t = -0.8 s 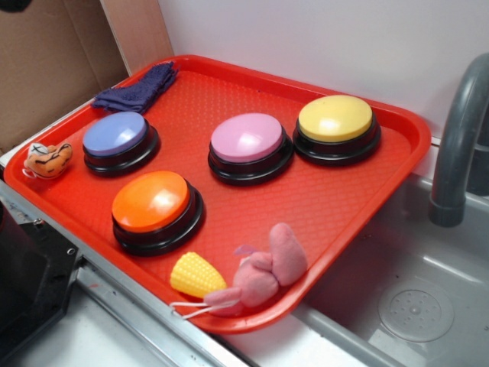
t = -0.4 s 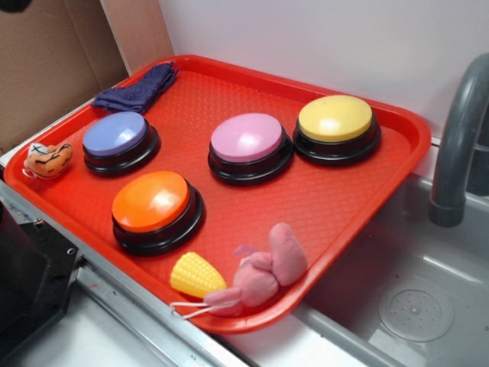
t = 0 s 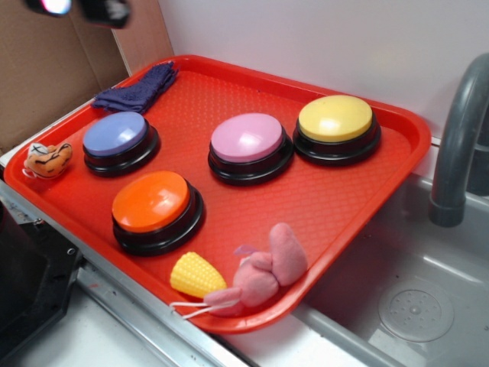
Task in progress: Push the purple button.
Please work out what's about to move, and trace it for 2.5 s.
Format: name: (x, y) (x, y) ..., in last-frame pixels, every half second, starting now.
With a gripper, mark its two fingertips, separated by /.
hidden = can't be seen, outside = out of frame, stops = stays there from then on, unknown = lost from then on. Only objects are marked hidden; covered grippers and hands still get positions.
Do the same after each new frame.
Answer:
robot's right gripper: (54, 21)/(104, 30) (110, 102)/(156, 112) (78, 120)/(124, 124) (95, 121)/(141, 128) (59, 90)/(103, 97) (20, 47)/(67, 55)

